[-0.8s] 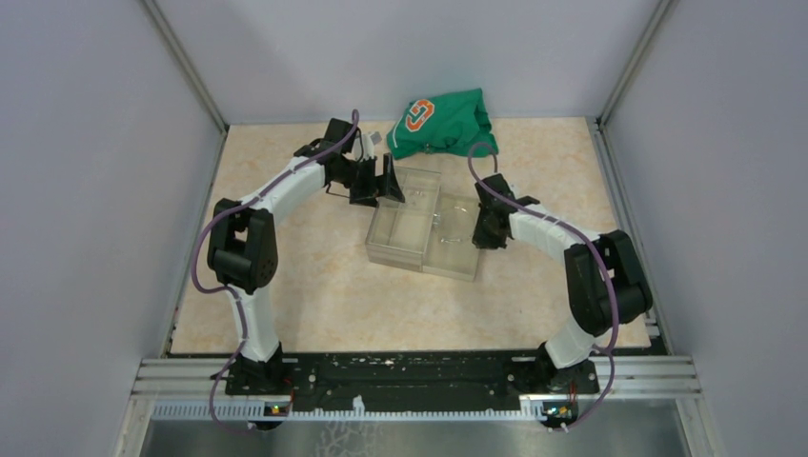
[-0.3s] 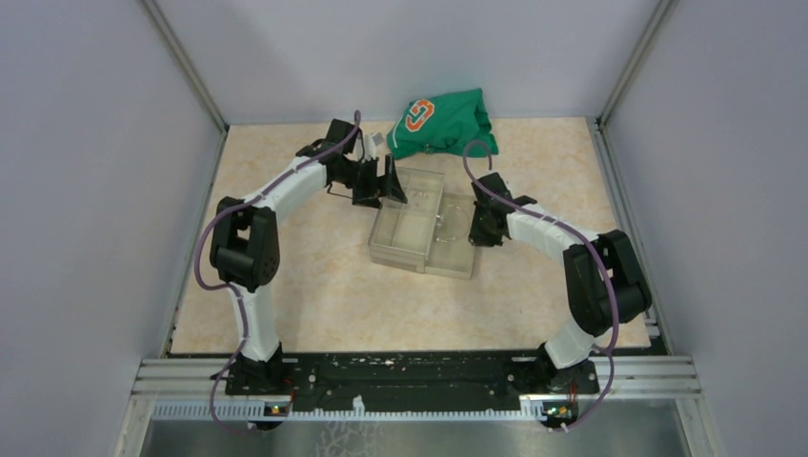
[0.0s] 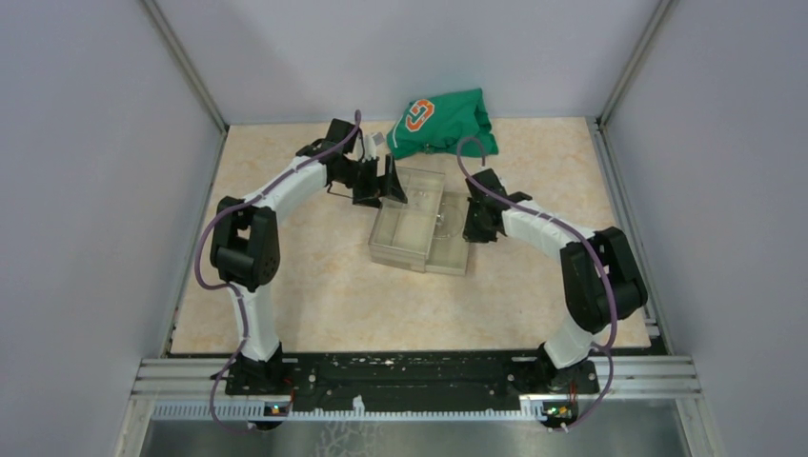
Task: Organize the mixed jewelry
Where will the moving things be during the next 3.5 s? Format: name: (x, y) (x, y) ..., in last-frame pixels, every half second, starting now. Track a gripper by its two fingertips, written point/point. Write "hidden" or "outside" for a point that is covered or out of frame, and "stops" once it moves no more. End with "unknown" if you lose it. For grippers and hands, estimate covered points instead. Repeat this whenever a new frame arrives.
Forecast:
clear plastic jewelry drawer: (443, 232) (436, 231) (428, 230) (417, 228) (409, 226) stops
robot's left gripper: (384, 206)/(407, 201) (385, 208)/(408, 202) (385, 208)/(408, 202) (386, 209)/(408, 202) (385, 208)/(408, 202) (388, 207)/(411, 201) (385, 208)/(409, 202) (355, 135)/(386, 134)
robot's right gripper: (468, 239)/(468, 239) (452, 240)/(453, 240) (466, 231)/(467, 231) (451, 226)/(451, 226) (444, 221)/(444, 221) (451, 239)/(451, 239) (438, 237)/(438, 237) (505, 159)/(538, 168)

